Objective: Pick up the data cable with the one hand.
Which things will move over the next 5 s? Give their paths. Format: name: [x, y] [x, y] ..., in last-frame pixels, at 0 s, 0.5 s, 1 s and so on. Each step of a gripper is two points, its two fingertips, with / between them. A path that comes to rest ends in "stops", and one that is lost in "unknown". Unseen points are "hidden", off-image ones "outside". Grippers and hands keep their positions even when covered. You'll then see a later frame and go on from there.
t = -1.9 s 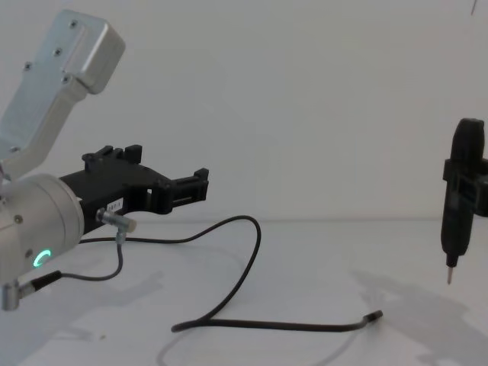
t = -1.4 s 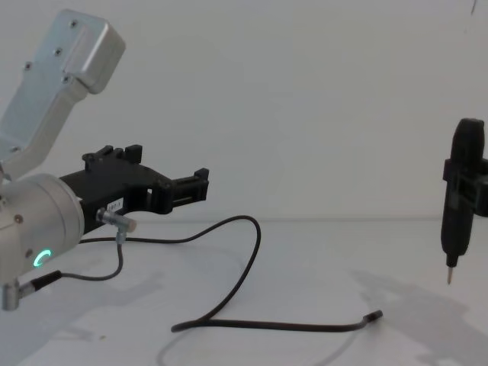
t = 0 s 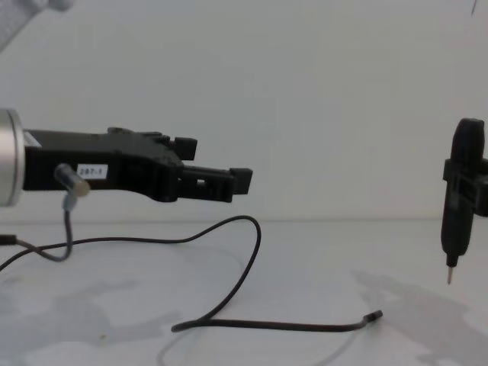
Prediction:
black data cable: [226, 287] [226, 287] [226, 287] [226, 287] [226, 287] [224, 286] [222, 285] [219, 283] [210, 278] [207, 274] [210, 264]
left gripper: [248, 181]/[194, 149] [257, 201]/[214, 156] [268, 241]/[227, 190] [281, 286]/[238, 230] [293, 332]/[249, 271] [300, 333]/[260, 278] [308, 334]/[270, 285] [311, 332]/[280, 293] [299, 321]/[286, 302] [295, 311]/[290, 302] [302, 284]/[298, 274]

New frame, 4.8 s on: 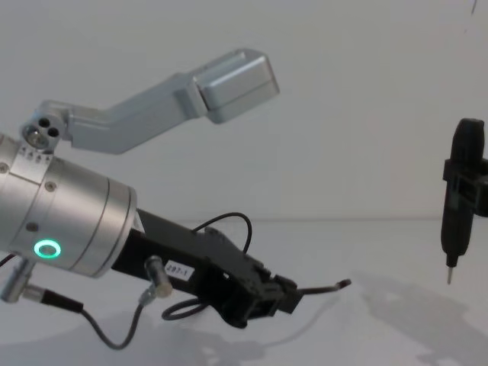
black data cable: [210, 271] [211, 253] [206, 248] [201, 245] stops
black voltage tester pen: [461, 192] [463, 188] [473, 128] [471, 98] [454, 95] [440, 99] [430, 110] [426, 116] [426, 118] [423, 114] [422, 114]
left gripper: [298, 303]/[294, 294] [308, 256]/[305, 245] [291, 239]/[289, 229] [280, 230]/[280, 220] [276, 229]/[276, 218] stops
right gripper: [448, 171]/[470, 169] [449, 166]/[472, 164] [464, 99]/[483, 102] [465, 63]/[482, 69] [450, 60]/[470, 67] [437, 65]/[458, 72] [426, 75]/[447, 82] [421, 81]/[444, 88] [421, 83]/[444, 90] [418, 78]/[441, 85] [418, 77]/[441, 84]

